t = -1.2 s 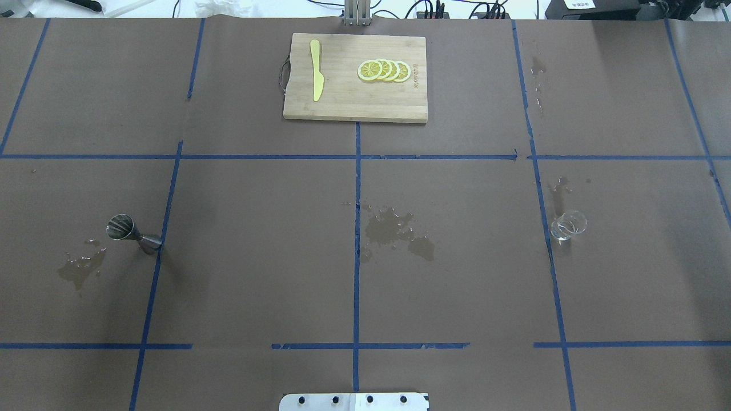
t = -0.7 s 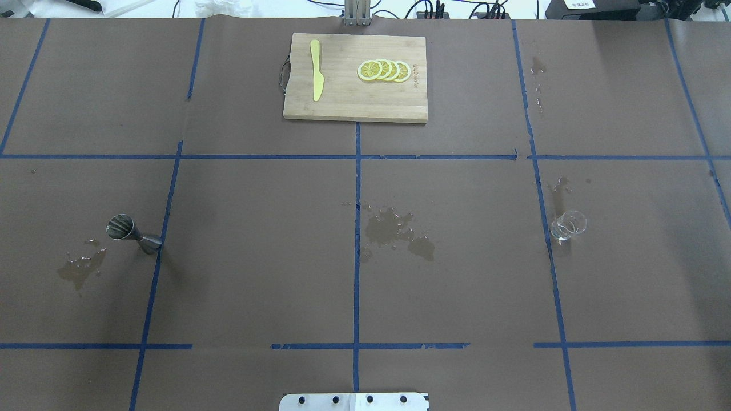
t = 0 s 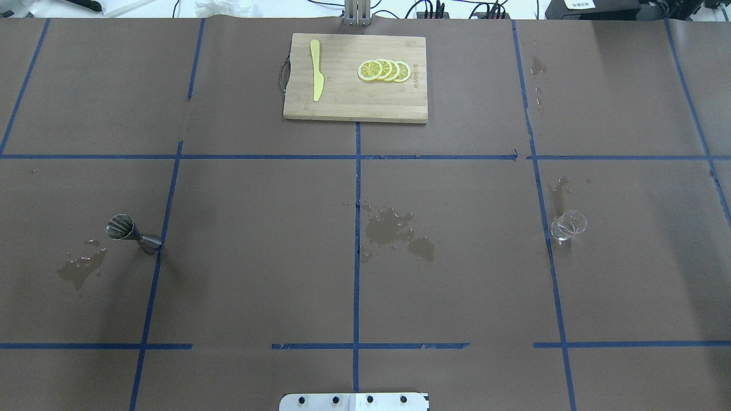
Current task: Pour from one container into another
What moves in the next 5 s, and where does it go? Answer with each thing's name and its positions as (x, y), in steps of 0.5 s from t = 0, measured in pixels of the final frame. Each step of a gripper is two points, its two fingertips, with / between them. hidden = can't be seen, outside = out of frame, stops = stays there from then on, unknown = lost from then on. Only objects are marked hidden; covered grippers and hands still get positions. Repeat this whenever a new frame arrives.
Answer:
robot's left gripper: outside outside outside outside outside (20, 142)/(53, 162) (70, 163)/(110, 173) (74, 188)/(117, 196) (76, 209)/(120, 215) (91, 220)/(134, 225) (98, 226)/(140, 232)

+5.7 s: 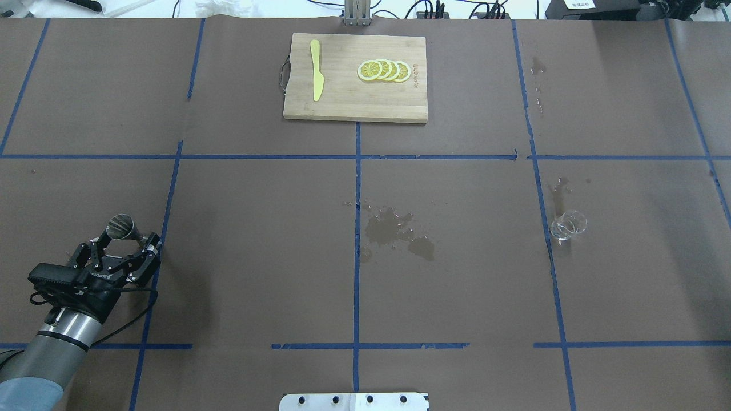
steel jigger: (134, 234) (134, 234) (134, 234) (134, 234) (134, 234) (133, 234) (133, 234) (123, 231) (114, 236) (107, 243) (109, 233)
robot's left gripper: (113, 231)/(155, 237) (117, 231)/(154, 236) (126, 229)/(149, 232) (126, 230)/(149, 234) (127, 231)/(150, 235) (129, 234)/(151, 237) (135, 235)/(146, 236) (130, 232)/(139, 234) (124, 232)/(132, 237) (118, 242)/(125, 250) (113, 229)/(117, 239)

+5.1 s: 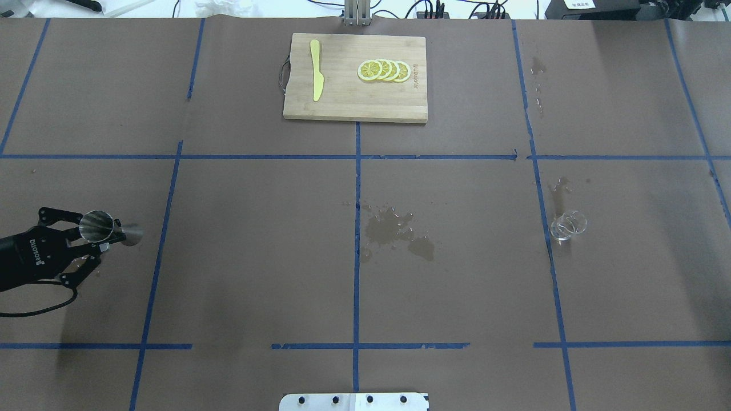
steel jigger: (110, 229) (188, 194) (266, 166) (319, 163) (367, 168) stops
robot's left gripper: (122, 226)/(126, 236) (199, 193)/(200, 204) (282, 165)/(283, 175) (349, 169)/(351, 179) (375, 171)/(377, 181) stops
robot's right gripper: outside outside outside outside outside outside outside (645, 169)/(693, 181) (589, 193)/(637, 205) (575, 206)/(622, 215) (562, 208)/(607, 215)

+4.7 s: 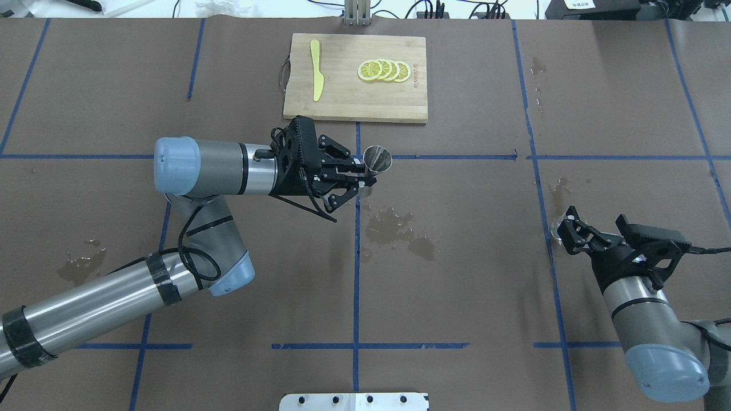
small clear glass cup: (569, 226) (569, 226) (569, 226) (569, 226) (569, 226) (569, 226) (569, 226) (572, 227) (572, 227) (570, 222) (552, 205)
robot's right gripper: (571, 207)/(617, 215) (557, 208)/(602, 215) (551, 210)/(595, 215) (549, 212)/(593, 217) (551, 215)/(594, 219) (553, 216)/(589, 220) (552, 219)/(587, 222) (553, 220)/(586, 222) (557, 218)/(581, 220) (554, 215)/(577, 217) (549, 200)/(575, 199)

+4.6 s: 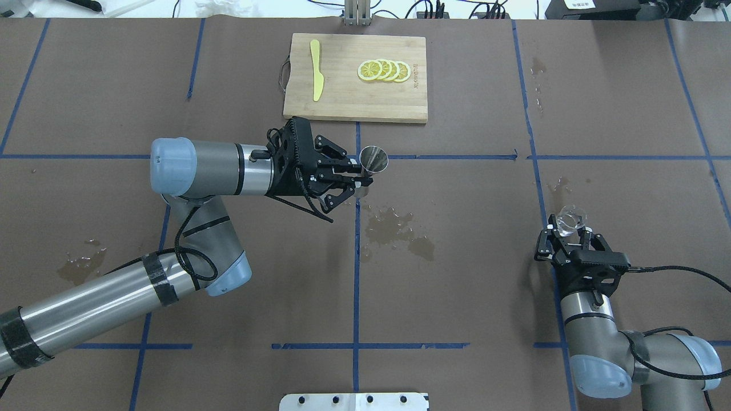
small clear glass cup: (570, 221) (549, 202) (529, 183) (508, 163) (491, 150) (472, 140) (448, 135) (427, 132) (417, 134) (407, 133) (400, 135)
robot's right gripper: (553, 214)/(577, 215) (547, 198)/(572, 196) (512, 182)/(537, 179) (489, 159)/(516, 156) (483, 148)/(512, 141) (448, 135)/(476, 126) (428, 130)/(456, 119) (422, 133)/(448, 121) (415, 135)/(440, 122) (405, 136)/(428, 122) (399, 136)/(421, 121)

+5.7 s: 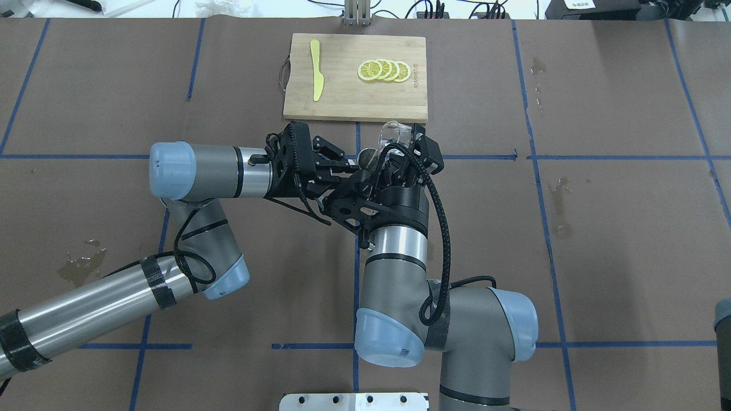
small clear glass cup: (396, 138) (395, 137) (394, 136) (393, 135) (392, 135) (392, 135) (392, 135) (391, 132) (387, 128) (388, 123) (388, 118)
robot's right gripper: (398, 140)/(417, 124) (399, 138)/(416, 121) (398, 137)/(413, 119) (397, 135)/(411, 116) (397, 135)/(410, 116) (398, 135)/(410, 116) (398, 134)/(410, 115) (399, 132)/(410, 112) (392, 124)/(404, 104) (389, 119)/(406, 99) (390, 119)/(411, 102)

